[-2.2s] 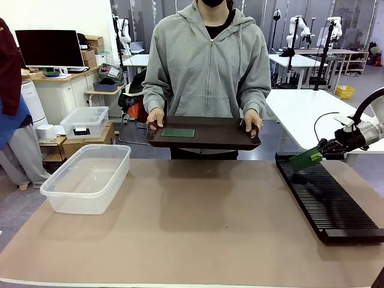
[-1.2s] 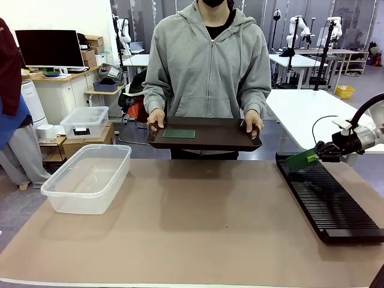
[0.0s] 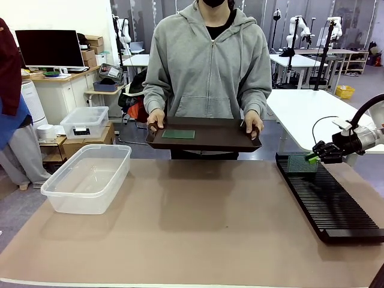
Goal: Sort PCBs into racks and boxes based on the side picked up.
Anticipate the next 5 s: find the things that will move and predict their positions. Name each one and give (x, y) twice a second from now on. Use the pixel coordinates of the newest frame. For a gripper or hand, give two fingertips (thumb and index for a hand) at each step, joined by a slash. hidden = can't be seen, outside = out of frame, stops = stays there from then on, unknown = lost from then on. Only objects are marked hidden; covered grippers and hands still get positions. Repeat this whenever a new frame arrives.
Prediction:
robot's right gripper: (306, 158)/(310, 162) (307, 152)/(317, 163) (317, 140)/(329, 151) (319, 139)/(331, 151) (319, 140)/(331, 152) (320, 111)/(334, 124) (338, 85)/(350, 91) (368, 68)/(377, 67) (367, 72)/(375, 70) (368, 65)/(377, 64) outside

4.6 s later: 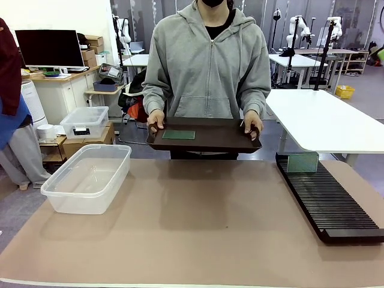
green circuit board: (179, 134) (179, 134) (179, 134) (180, 134) (180, 134) (180, 134) (180, 133) (182, 130) (206, 97) (246, 66) (265, 102)
dark brown serving tray: (204, 135) (204, 135) (205, 134) (205, 134) (205, 134) (206, 134) (206, 133) (206, 135) (201, 136) (189, 137) (176, 138)
hand on the left: (162, 128)/(155, 131) (161, 128)/(155, 131) (163, 127)/(155, 130) (163, 128)/(156, 131) (163, 128)/(156, 131) (164, 128)/(157, 131) (165, 127)/(158, 130) (165, 127)/(159, 131) (161, 128)/(154, 131) (151, 127)/(143, 129) (139, 127)/(131, 129)
hand on the right: (247, 133)/(252, 137) (246, 133)/(252, 137) (247, 131)/(253, 136) (247, 131)/(254, 136) (247, 130)/(255, 136) (228, 130)/(232, 136) (205, 131)/(203, 138) (192, 128)/(188, 134) (211, 98)/(206, 101) (247, 69)/(242, 73) (258, 98)/(249, 104)
robot's right gripper: (372, 58)/(381, 56) outside outside outside outside stops

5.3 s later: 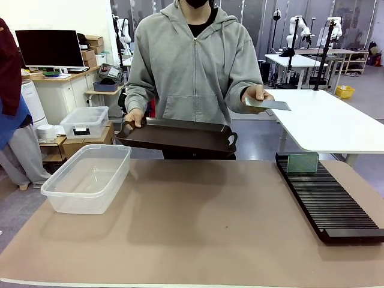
green circuit board: (268, 104) (270, 106) (273, 109) stops
dark brown serving tray: (177, 138) (187, 137) (193, 138) stops
hand on the left: (139, 127)/(131, 129) (148, 129)/(141, 132) (153, 129)/(146, 132) (153, 129)/(146, 132) (154, 129)/(147, 132) (155, 128)/(148, 131) stops
hand on the right: (260, 100)/(251, 106) (261, 101)/(253, 108) (264, 104)/(255, 111) stops
robot's right gripper: outside outside outside outside (379, 40)/(382, 7) (354, 62)/(353, 32) (339, 74)/(337, 45) (339, 72)/(338, 43) (325, 85)/(328, 54) (312, 97)/(318, 66) (303, 110)/(308, 78)

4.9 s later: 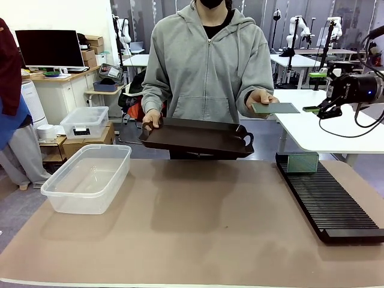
dark brown serving tray: (196, 137) (195, 138) (195, 139) (194, 139) (193, 140) (193, 140) (192, 140) (192, 141) (191, 141) (189, 140) (186, 140)
hand on the left: (157, 127)/(150, 130) (156, 128)/(149, 130) (156, 128)/(148, 131) (155, 129)/(148, 132) (154, 129)/(148, 132) (154, 129)/(147, 132) (153, 129)/(147, 132) (153, 130)/(146, 133) (152, 129)/(145, 132) (151, 129)/(144, 132) (149, 128)/(141, 131)
hand on the right: (266, 104)/(257, 110) (267, 105)/(258, 111) (267, 106)/(259, 112) (268, 105)/(260, 112) (269, 103)/(261, 111) (270, 101)/(262, 110) (270, 101)/(262, 110) (271, 101)/(263, 111) (271, 101)/(263, 111) (271, 101)/(263, 111) (274, 97)/(266, 111)
robot's right gripper: (305, 107)/(311, 76) (297, 114)/(301, 83) (291, 114)/(296, 84) (289, 114)/(295, 86) (285, 101)/(286, 98) (287, 108)/(289, 98) (290, 108)/(290, 107) stops

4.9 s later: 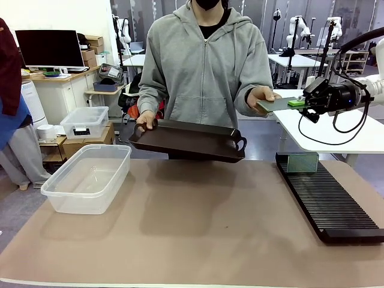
green circuit board: (280, 104) (280, 104) (280, 104) (290, 92) (308, 82) (324, 77) (333, 86) (341, 94) (354, 108) (360, 130) (357, 139)
dark brown serving tray: (188, 140) (178, 140) (182, 139) (184, 137) (186, 137) (188, 137) (189, 137) (191, 137) (193, 137) stops
hand on the left: (151, 128)/(143, 131) (141, 128)/(133, 131) (142, 130)/(135, 133) (146, 128)/(139, 131) (148, 127)/(141, 130) (151, 127)/(144, 130) (152, 127)/(145, 130) (153, 127)/(146, 130) stops
hand on the right: (271, 100)/(263, 110) (283, 82)/(279, 113) (252, 113)/(255, 138) (232, 127)/(238, 141) (231, 128)/(237, 141) (233, 129)/(239, 141) (234, 129)/(241, 141) (236, 129)/(242, 141) (237, 130)/(244, 142) stops
robot's right gripper: (290, 106)/(290, 105) (290, 106)/(290, 105) (290, 106)/(290, 105) (296, 97)/(296, 96) (311, 79)/(311, 79) (336, 81)/(336, 81) (334, 83)/(334, 83) (338, 92)/(338, 92) (361, 111)/(361, 111) (366, 138)/(366, 139) (362, 142)/(362, 143)

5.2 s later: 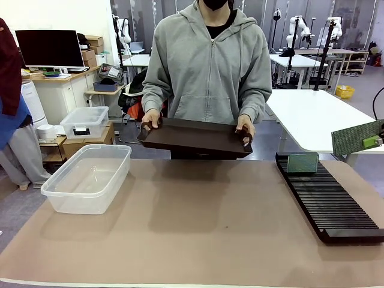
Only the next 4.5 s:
green circuit board: (357, 139) (346, 147) (335, 163) (333, 170) (327, 175) (322, 178) (321, 181) (320, 183) (319, 184) (318, 185)
robot's right gripper: (362, 143)/(363, 143) (353, 150)/(354, 150) (342, 167)/(342, 167) (340, 173)/(340, 173) (333, 178)/(333, 178) (329, 181)/(329, 181) (327, 184)/(327, 184) (326, 187)/(326, 187) stops

